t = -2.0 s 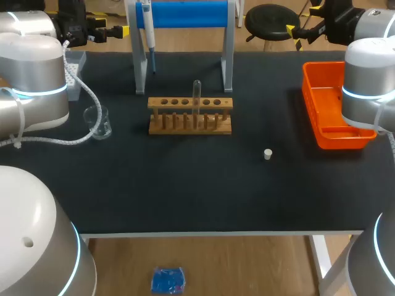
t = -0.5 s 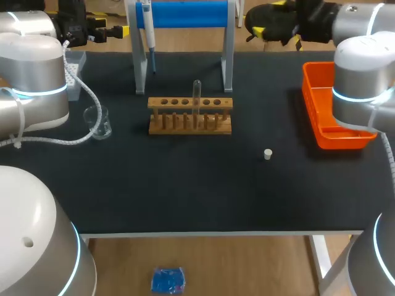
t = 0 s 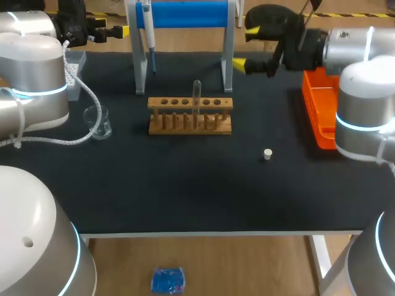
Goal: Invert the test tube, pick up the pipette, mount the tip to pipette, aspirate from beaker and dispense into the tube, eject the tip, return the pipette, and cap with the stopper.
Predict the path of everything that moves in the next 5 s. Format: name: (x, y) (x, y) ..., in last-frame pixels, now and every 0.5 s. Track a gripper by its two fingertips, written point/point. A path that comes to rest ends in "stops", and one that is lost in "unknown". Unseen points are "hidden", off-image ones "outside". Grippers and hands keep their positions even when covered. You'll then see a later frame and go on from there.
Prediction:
robot's left gripper: (107, 22)/(127, 28) (107, 22)/(127, 28) (118, 31)/(135, 44) (127, 56)/(141, 76) (131, 59)/(145, 79) (138, 79)/(153, 101) stops
robot's right gripper: (231, 60)/(242, 37) (237, 85)/(243, 59) (238, 85)/(243, 59) (238, 85)/(243, 59) (238, 85)/(243, 59) (238, 85)/(243, 59) (235, 83)/(240, 57) (232, 100)/(232, 73) (214, 106)/(213, 82) (197, 104)/(196, 82) (187, 103)/(188, 85)

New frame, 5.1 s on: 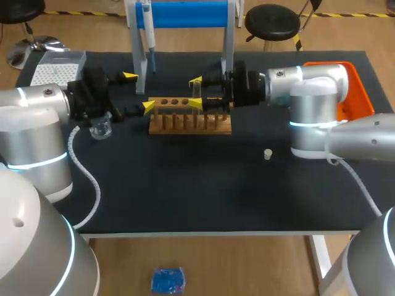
clear glass test tube: (196, 104) (196, 102) (196, 100) (195, 97) (195, 93) (195, 92) (194, 89) (194, 86) (196, 83) (196, 77) (198, 72)
robot's right gripper: (187, 101)/(187, 86) (186, 95)/(186, 90) (186, 94)/(186, 89) (186, 90)/(186, 86) (185, 87)/(186, 83) (184, 86)/(185, 82) (183, 82)/(184, 77) (184, 79)/(185, 75) (185, 76)/(186, 71) (186, 70)/(186, 65) (188, 61)/(189, 56)

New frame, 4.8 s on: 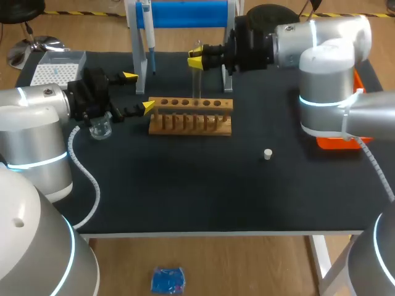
clear glass test tube: (197, 72) (199, 72) (199, 76) (197, 81) (197, 80) (190, 82) (191, 83) (193, 79) stops
robot's left gripper: (139, 79)/(153, 101) (139, 79)/(153, 101) (139, 79)/(153, 101) (139, 79)/(153, 101) (139, 79)/(153, 101) (139, 79)/(153, 101) (139, 79)/(153, 101) (139, 79)/(153, 101) (139, 79)/(153, 101) (139, 79)/(153, 101) (145, 67)/(159, 94)
robot's right gripper: (186, 62)/(187, 57) (188, 61)/(189, 56) (187, 65)/(188, 61) (182, 64)/(183, 64) (182, 63)/(182, 65) (179, 62)/(179, 66) (179, 60)/(179, 65) (179, 58)/(179, 63) (182, 56)/(182, 62) stops

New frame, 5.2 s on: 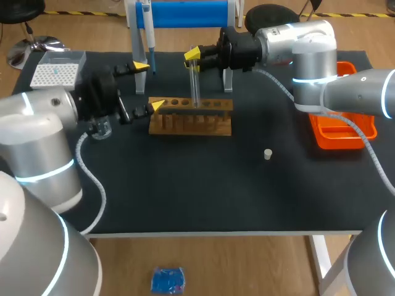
robot's left gripper: (150, 69)/(163, 99) (149, 72)/(163, 104) (148, 74)/(163, 105) (157, 70)/(168, 103) (167, 69)/(167, 98) (171, 67)/(166, 93) (190, 69)/(184, 93) (206, 72)/(203, 96) (210, 71)/(207, 95) (209, 83)/(208, 89) (209, 82)/(208, 87)

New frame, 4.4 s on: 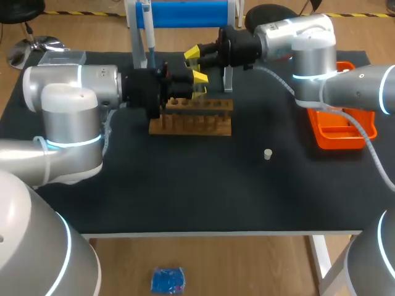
clear glass test tube: (196, 74) (197, 73) (197, 71) (197, 71) (197, 70) (197, 70) (197, 70) (197, 70) (197, 70) (194, 64) (197, 51)
robot's left gripper: (208, 82)/(207, 90) (209, 82)/(208, 88) (209, 82)/(208, 87) (209, 82)/(208, 87) (209, 82)/(208, 87) (209, 82)/(208, 87) (209, 82)/(208, 87) (209, 82)/(208, 87) (209, 82)/(208, 87) (207, 72)/(206, 79) (210, 48)/(209, 56)
robot's right gripper: (183, 58)/(183, 64) (183, 54)/(183, 67) (182, 47)/(184, 74) (196, 44)/(194, 67) (232, 51)/(229, 62) (228, 61)/(230, 62) (231, 85)/(229, 72) (232, 91)/(230, 75) (234, 96)/(232, 80) stops

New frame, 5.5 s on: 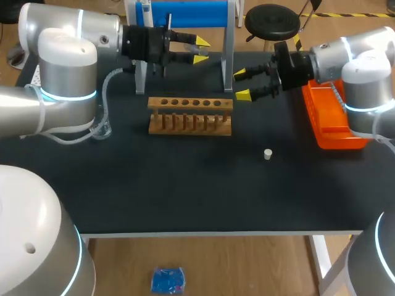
clear glass test tube: (197, 49) (195, 49) (194, 49) (194, 54) (198, 63) (202, 66) (198, 70) (197, 73) (196, 76) (196, 79) (195, 82)
robot's left gripper: (210, 47)/(209, 55) (206, 32)/(206, 40) (209, 35)/(209, 42) (210, 33)/(211, 40) (211, 43)/(214, 49) (212, 45)/(215, 49) (205, 45)/(207, 49) (205, 49)/(207, 54) (203, 54)/(205, 58) (203, 58)/(205, 62) (202, 62)/(204, 67)

